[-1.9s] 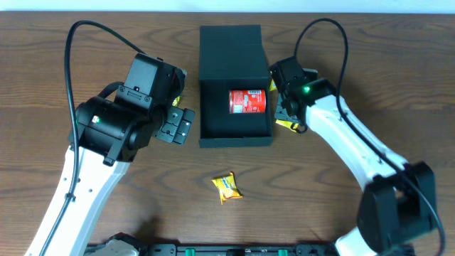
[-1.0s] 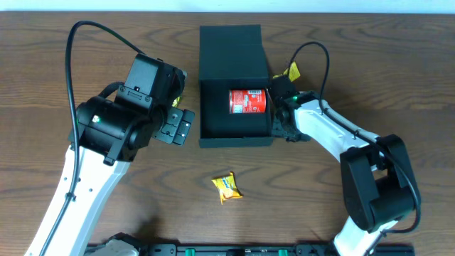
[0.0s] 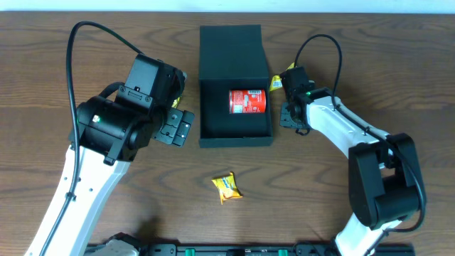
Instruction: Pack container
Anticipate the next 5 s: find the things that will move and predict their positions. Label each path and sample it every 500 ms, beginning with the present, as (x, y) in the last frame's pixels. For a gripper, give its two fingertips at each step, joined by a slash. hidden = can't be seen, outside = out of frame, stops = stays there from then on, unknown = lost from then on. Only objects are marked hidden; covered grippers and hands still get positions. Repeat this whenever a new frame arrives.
right gripper: (287, 113)/(298, 108) (288, 112)/(294, 109) (288, 110)/(293, 108) (288, 108)/(292, 107) (288, 107)/(292, 105) (287, 106)/(296, 104) (299, 93)/(309, 92) (307, 99)/(316, 97) (326, 105)/(331, 98) (314, 110)/(317, 106) (312, 112)/(315, 107)

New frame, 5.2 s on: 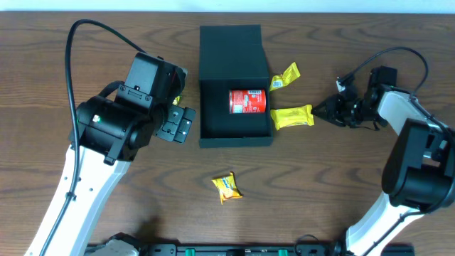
large yellow snack packet: (292, 117) (292, 117) (292, 117) (291, 117) (290, 116) (291, 116) (291, 116) (291, 116) (289, 112) (288, 105) (288, 86)
right gripper: (311, 112)/(314, 108) (312, 111)/(314, 108) (311, 112)/(312, 109) (308, 114)/(310, 111) (310, 110)/(311, 107) (319, 98)/(322, 94) (317, 100)/(319, 97) (307, 110)/(309, 107) (303, 107)/(305, 104) (300, 98)/(301, 95) (291, 82)/(291, 79)

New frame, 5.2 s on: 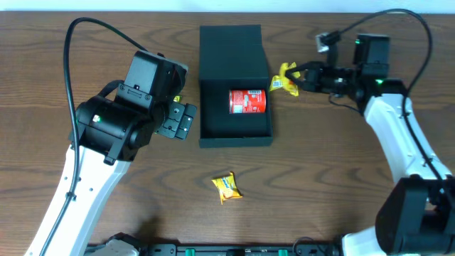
large yellow snack packet: (289, 79) (261, 95) (233, 111) (220, 121) (230, 126) (240, 128) (248, 127) stops
right gripper: (288, 76)/(287, 72) (261, 91)/(260, 87) (234, 106)/(234, 102) (221, 119)/(221, 114) (230, 127)/(230, 122) (242, 130)/(242, 125) (250, 125)/(252, 118) (272, 98)/(278, 89) (286, 75)/(287, 66) (294, 63)/(289, 54) (296, 66)/(291, 56)

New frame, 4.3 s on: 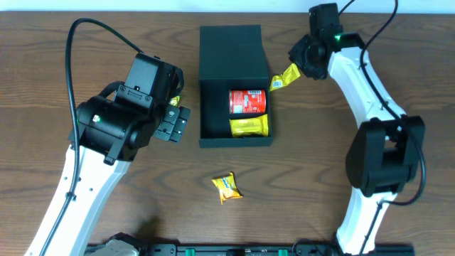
right gripper: (293, 63)/(289, 53) (295, 65)/(290, 55) (297, 67)/(292, 57) (299, 69)/(293, 58) (300, 68)/(294, 57) (298, 68)/(292, 57) (295, 68)/(289, 58) (294, 68)/(286, 57) (294, 67)/(285, 56) (296, 70)/(287, 59) (297, 73)/(289, 61)

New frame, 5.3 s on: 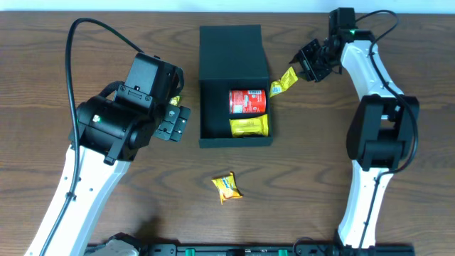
small yellow candy packet with barcode: (284, 82) (282, 87) (282, 87) (282, 88) (282, 91) (282, 94) (283, 96) (286, 95) (290, 92) (248, 98) (225, 108)
left gripper: (165, 106)/(158, 103) (166, 105)/(159, 102) (166, 105)/(159, 102) (169, 103)/(162, 100) (171, 101)/(164, 98) (172, 99)/(165, 96) (172, 99)/(165, 96) (172, 99)/(165, 96) (171, 98)/(164, 96) (159, 104)/(152, 101) (153, 107)/(146, 104)
right gripper: (297, 75)/(289, 63) (293, 75)/(288, 70) (291, 72)/(285, 60) (289, 75)/(285, 69) (288, 79)/(283, 75) (286, 83)/(282, 79) (290, 86)/(287, 84) (292, 83)/(289, 81) (295, 76)/(292, 74) (253, 83)/(249, 81) (230, 95)/(225, 95)

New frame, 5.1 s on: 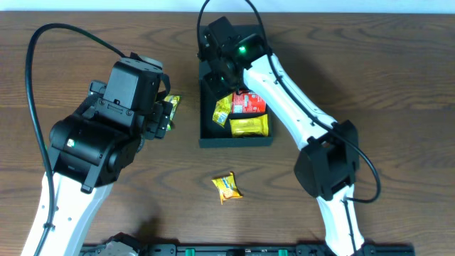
left gripper: (152, 107)/(145, 105) (152, 107)/(145, 105) (147, 113)/(140, 110) (145, 115)/(137, 111) (158, 99)/(149, 93) (165, 98)/(156, 90) (167, 106)/(161, 97) (170, 114)/(165, 104) (170, 115)/(167, 106) (169, 112)/(168, 105) (168, 109)/(168, 105)
right gripper: (227, 97)/(223, 97) (225, 97)/(220, 99) (225, 91)/(213, 96) (243, 82)/(234, 83) (291, 71)/(290, 63) (309, 66)/(312, 55) stops

